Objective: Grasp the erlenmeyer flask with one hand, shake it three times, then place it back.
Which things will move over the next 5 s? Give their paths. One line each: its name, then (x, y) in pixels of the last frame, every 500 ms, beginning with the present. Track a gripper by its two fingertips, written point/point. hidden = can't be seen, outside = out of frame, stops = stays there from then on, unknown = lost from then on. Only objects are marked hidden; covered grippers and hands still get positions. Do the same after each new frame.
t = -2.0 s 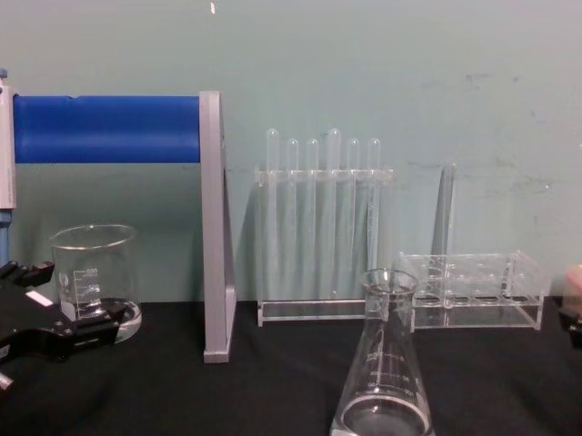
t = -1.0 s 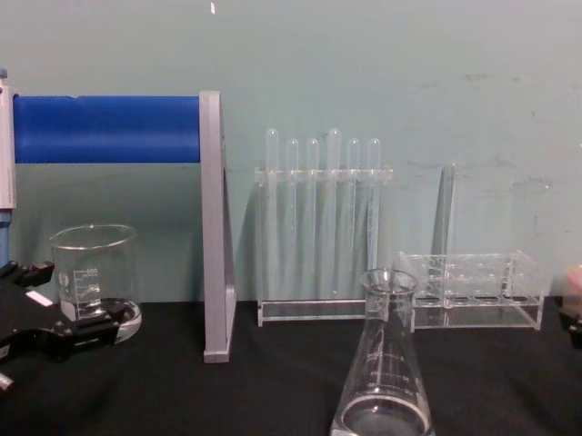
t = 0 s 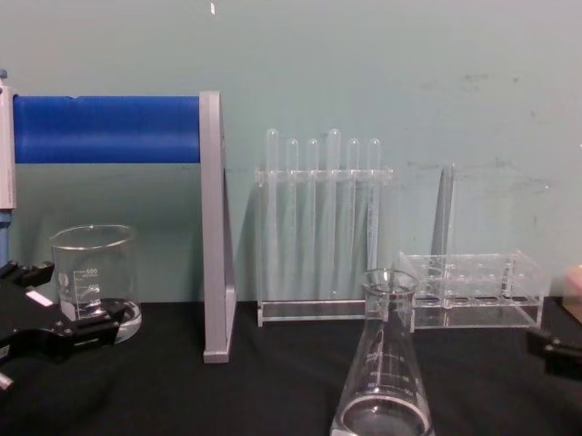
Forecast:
glass erlenmeyer flask: (385, 378) (385, 378) (385, 378) (385, 378) (385, 378) (385, 378) (385, 378) (387, 377) (394, 360) (412, 287) (386, 303)
robot's right gripper: (533, 334)/outside (466, 354)/(531, 316) (400, 351)/(464, 312) (361, 334)/(426, 299) (348, 326)/(412, 294) (347, 320)/(412, 290) (348, 319)/(410, 290) (362, 311)/(396, 296) (372, 290)/(401, 277) (395, 214)/(426, 204) (399, 209)/(430, 200)

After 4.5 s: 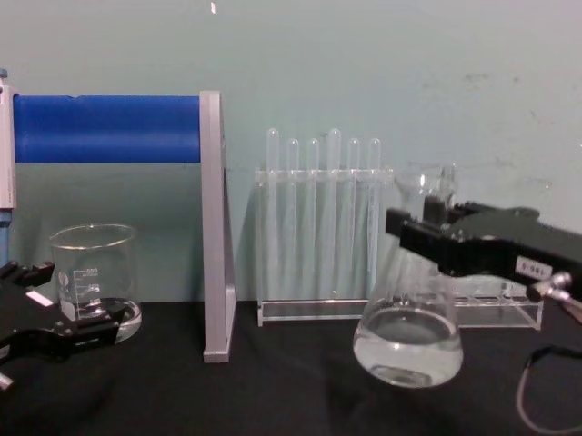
glass erlenmeyer flask: (412, 287) (386, 303) (361, 319) (328, 340) (302, 357) (357, 332) (426, 303) (448, 298) (421, 311) (361, 337) (301, 362)
robot's right gripper: (395, 214)/(426, 204) (399, 209)/(430, 200) (379, 225)/(410, 215) (300, 253)/(334, 239) (256, 277)/(291, 259) (333, 249)/(365, 236) (432, 226)/(463, 216) (455, 224)/(486, 214) (395, 226)/(427, 216) (313, 255)/(345, 241) (273, 274)/(307, 257)

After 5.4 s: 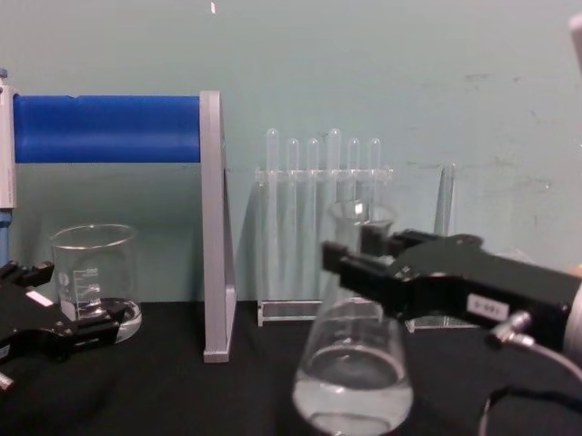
glass erlenmeyer flask: (355, 329) (441, 294) (474, 283) (418, 298) (361, 317) (319, 340) (363, 322) (428, 294) (488, 275) (496, 273) (449, 286)
robot's right gripper: (329, 249)/(361, 235) (422, 222)/(452, 212) (457, 214)/(488, 206) (403, 224)/(434, 214) (336, 236)/(369, 223) (288, 257)/(322, 240) (309, 246)/(343, 231) (402, 217)/(433, 206) (470, 207)/(502, 198) (484, 206)/(516, 196) (433, 215)/(464, 205)

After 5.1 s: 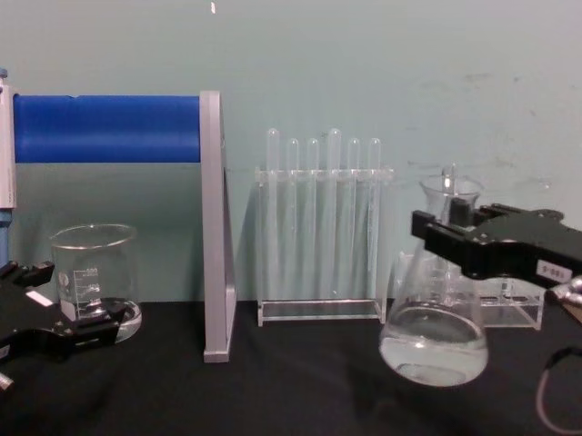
glass erlenmeyer flask: (437, 290) (410, 305) (400, 324) (393, 352) (391, 370) (391, 382) stops
robot's right gripper: (420, 217)/(452, 207) (390, 228)/(421, 217) (378, 249)/(409, 237) (369, 284)/(399, 270) (365, 305)/(395, 290) (364, 317)/(394, 302) (365, 319)/(395, 304) (358, 322)/(401, 300) (347, 329)/(413, 295) (363, 334)/(429, 300) (424, 372)/(489, 330)

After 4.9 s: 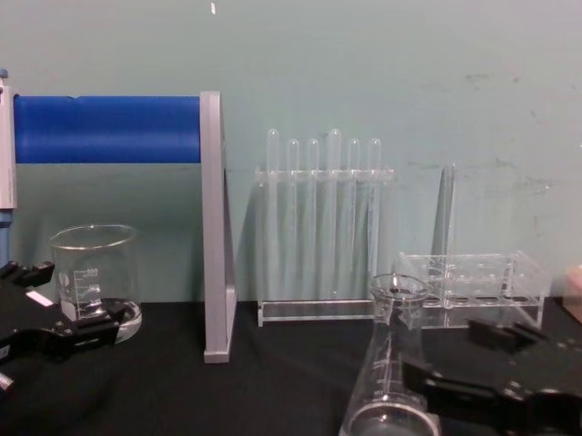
robot's right gripper: (407, 364)/(471, 324) (496, 367)/(563, 331) (530, 313)/outside (527, 309)/outside stops

